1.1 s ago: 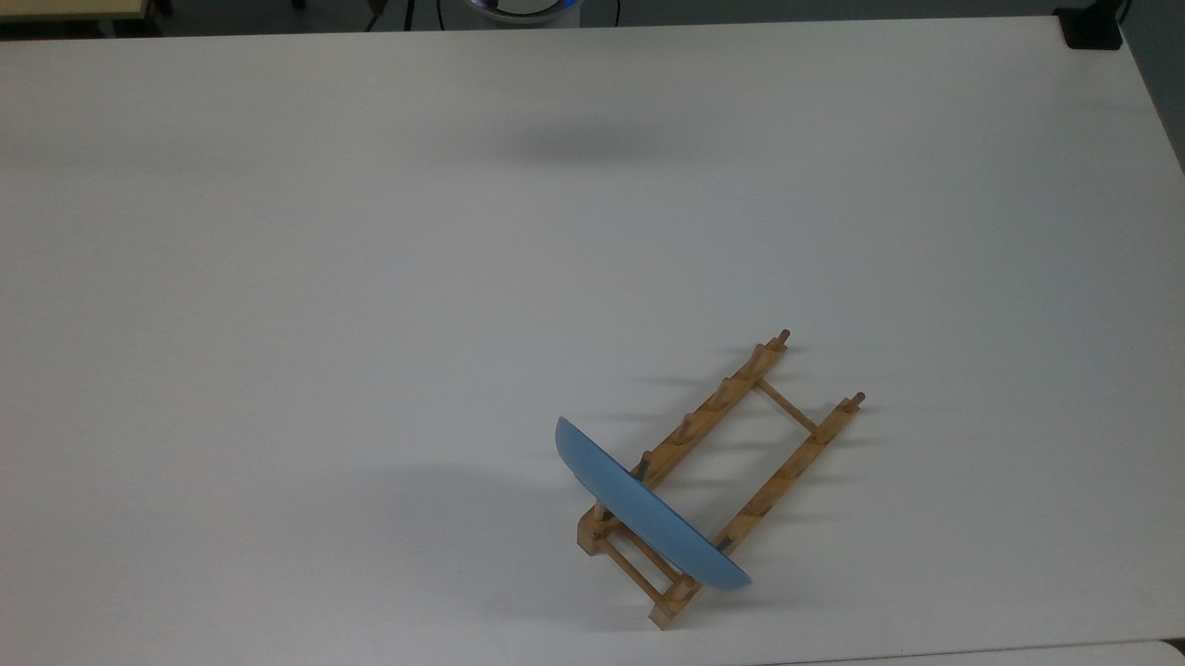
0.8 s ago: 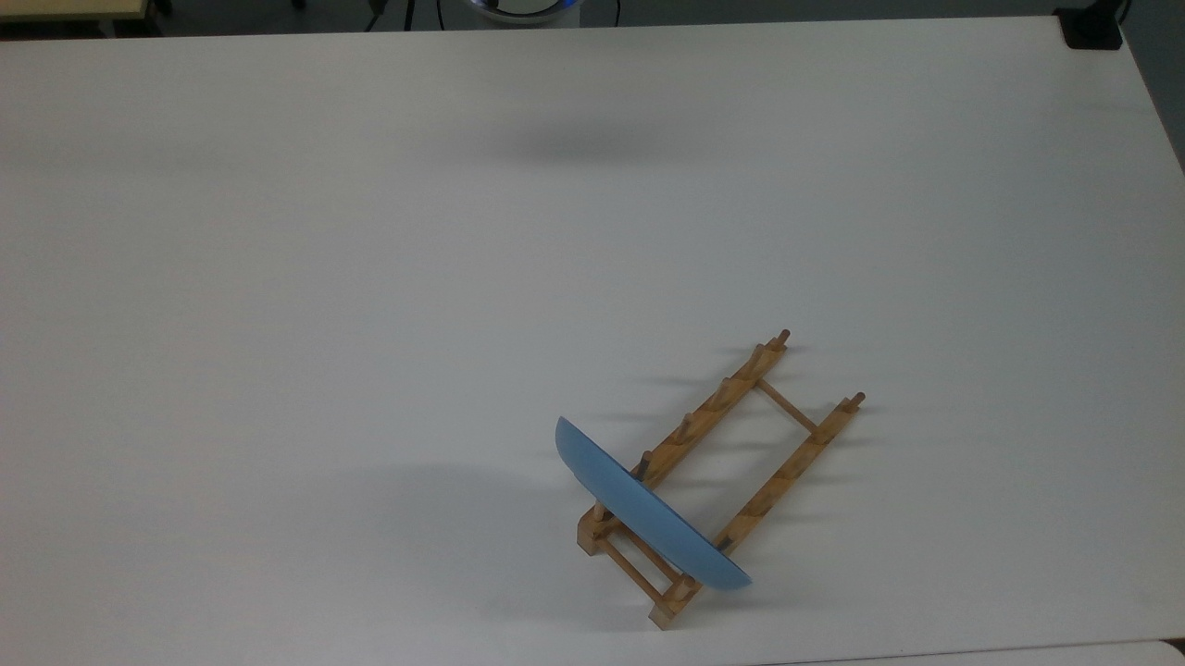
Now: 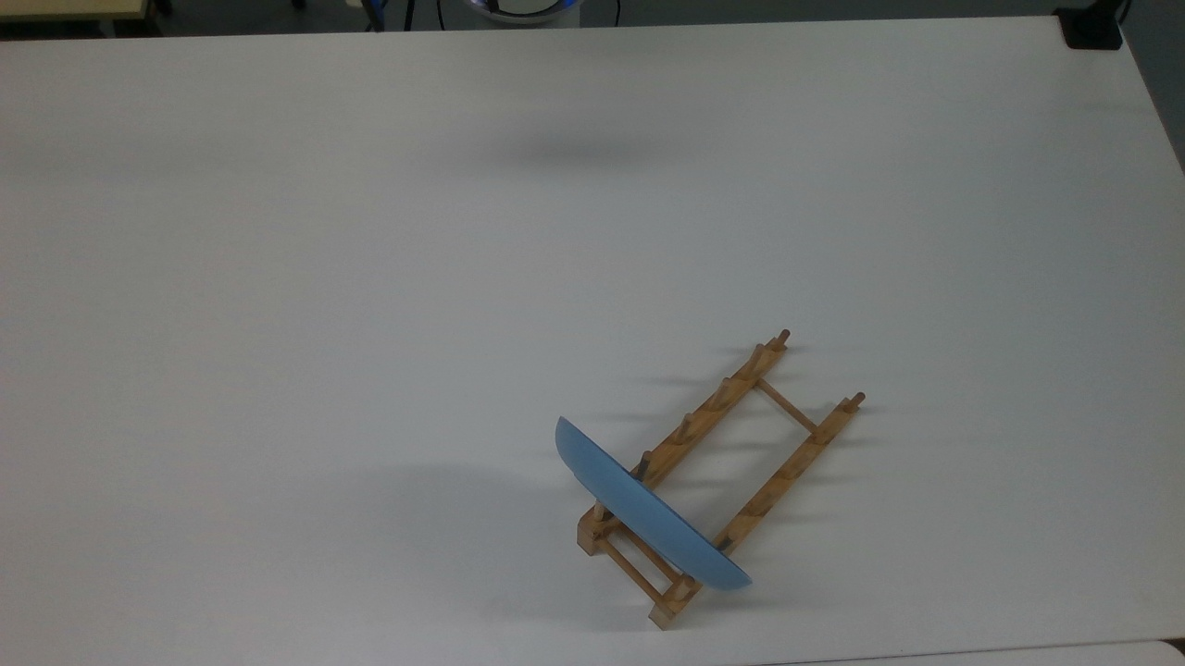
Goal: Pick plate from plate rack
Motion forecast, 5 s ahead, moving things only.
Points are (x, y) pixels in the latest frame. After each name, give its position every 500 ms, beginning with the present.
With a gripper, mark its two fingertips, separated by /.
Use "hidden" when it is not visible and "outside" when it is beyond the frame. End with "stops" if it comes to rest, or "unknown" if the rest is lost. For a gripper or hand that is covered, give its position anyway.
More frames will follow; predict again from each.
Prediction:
blue plate: (652, 505) (652, 505) (652, 505) (652, 505) (652, 505) (678, 539) (655, 502) (590, 349) (541, 155) (503, 162) (481, 224)
gripper: (385, 30)/(489, 14) (355, 145)/(471, 138) (462, 297)/(577, 307) (534, 401)/(647, 421) (551, 456)/(629, 473) (582, 472)/(591, 474) (574, 428)/(584, 430) (485, 282)/(495, 284) (438, 90)/(447, 89) (407, 158)/(413, 157) (398, 225)/(404, 224)

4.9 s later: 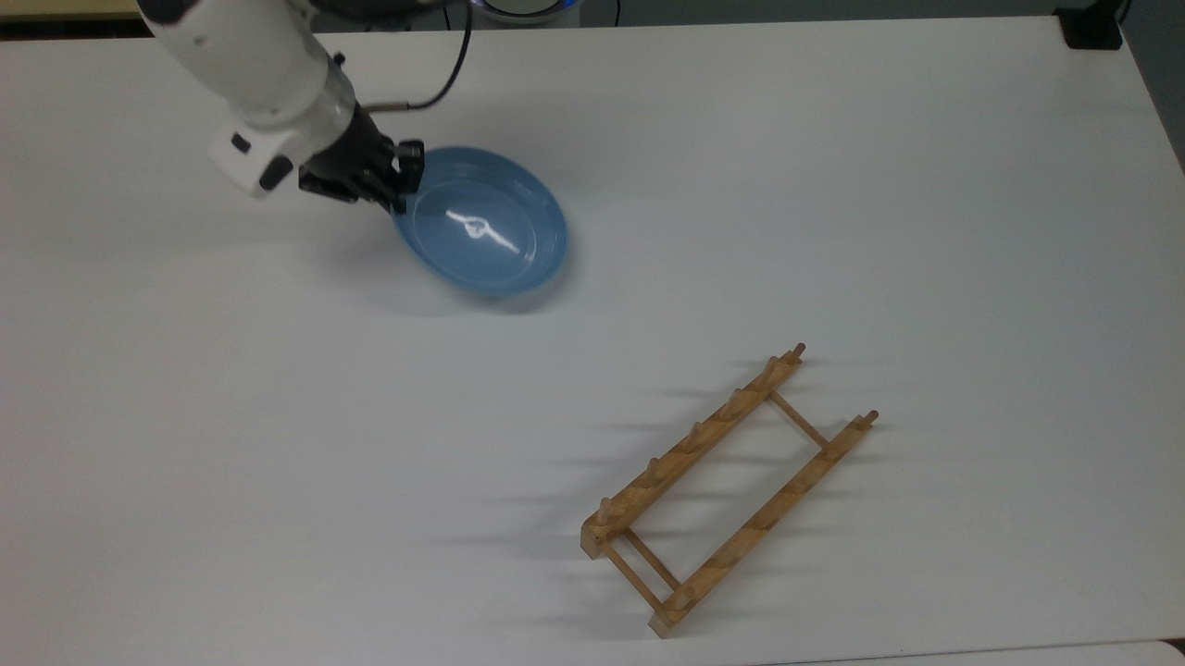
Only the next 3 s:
blue plate: (480, 220) (485, 244) stops
gripper: (396, 214)/(402, 213) (385, 237)/(411, 233) (311, 200)/(393, 204) (344, 55)/(437, 62) outside (304, 11)/(415, 12) (348, 20)/(458, 29)

